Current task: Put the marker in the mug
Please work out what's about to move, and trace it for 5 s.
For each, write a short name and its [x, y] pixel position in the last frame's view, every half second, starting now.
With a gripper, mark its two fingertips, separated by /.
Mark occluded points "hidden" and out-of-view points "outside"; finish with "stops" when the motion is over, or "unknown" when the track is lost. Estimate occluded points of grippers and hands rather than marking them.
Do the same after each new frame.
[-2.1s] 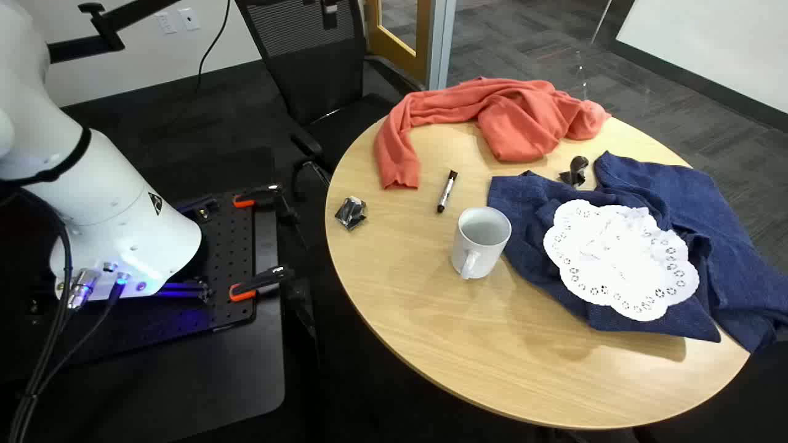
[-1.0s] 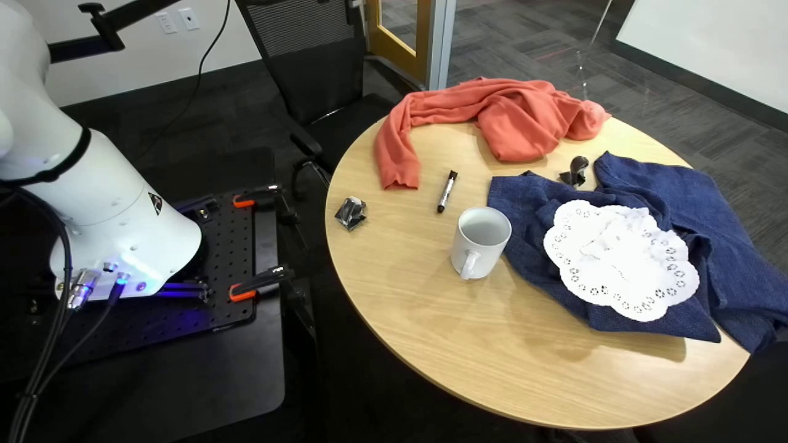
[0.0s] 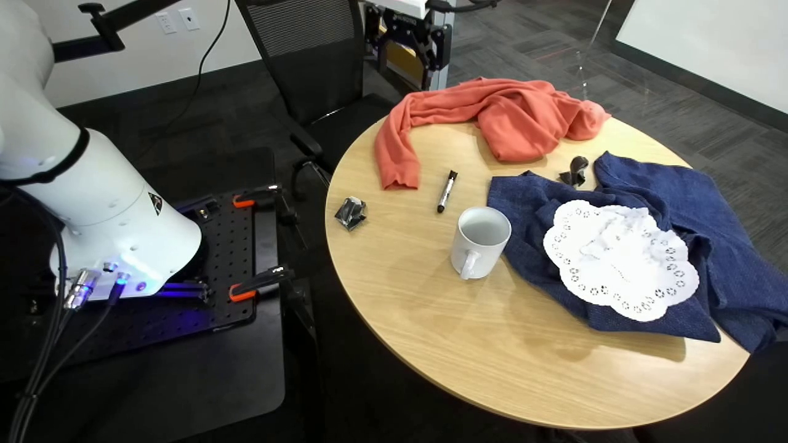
black and grey marker: [447, 191] [447, 191] [447, 191] [447, 191] [447, 191] [447, 191] [447, 191] [447, 191] [447, 191] [451, 183] [458, 171]
gripper: [426, 87]/[385, 71] [428, 102]/[388, 87] [436, 109]/[397, 97] [453, 144]/[415, 133] [455, 158]/[419, 146] [456, 168]/[421, 155] [460, 174]/[426, 161] [463, 182]/[430, 169] [461, 189]/[432, 177] [454, 188]/[444, 184] [465, 170]/[458, 168]

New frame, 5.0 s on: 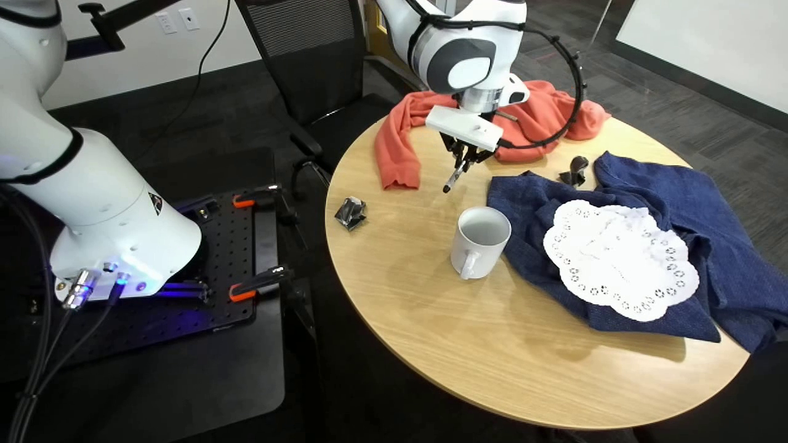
black and grey marker: [458, 171] [478, 133] [490, 104] [494, 87] [501, 91] [508, 94] [520, 99] [537, 104] [549, 108] [542, 126] [535, 145]
gripper: [465, 170]/[458, 168] [487, 131]/[480, 128] [504, 101]/[496, 97] [505, 80]/[498, 77] [503, 80]/[495, 76] [515, 87]/[507, 84] [534, 101]/[528, 98] [549, 103]/[547, 99] [558, 107]/[560, 103] [544, 126]/[551, 123] [535, 146]/[545, 144]

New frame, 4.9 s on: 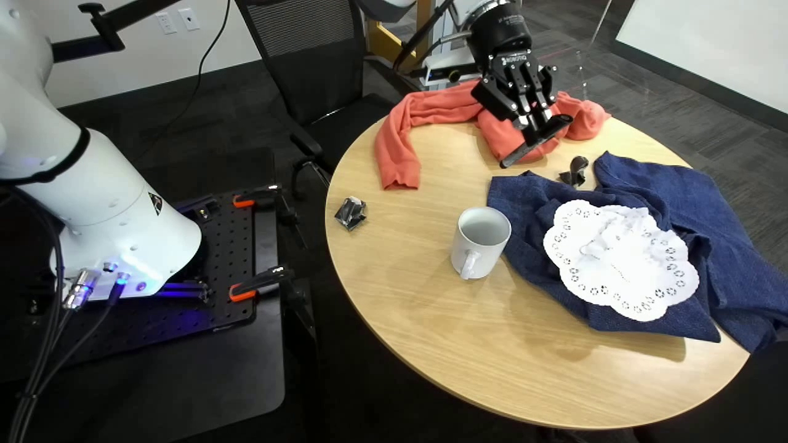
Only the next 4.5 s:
black and grey marker: [536, 141] [531, 168] [529, 180] [528, 190] [523, 202] [508, 217] [493, 232] [485, 241] stops
gripper: [536, 143]/[546, 140] [530, 171]/[539, 169] [524, 181]/[533, 179] [526, 186]/[535, 183] [525, 204]/[534, 202] [512, 218]/[521, 216] [499, 224]/[510, 221] [488, 216]/[523, 206] [499, 194]/[545, 179] [505, 180]/[553, 164]

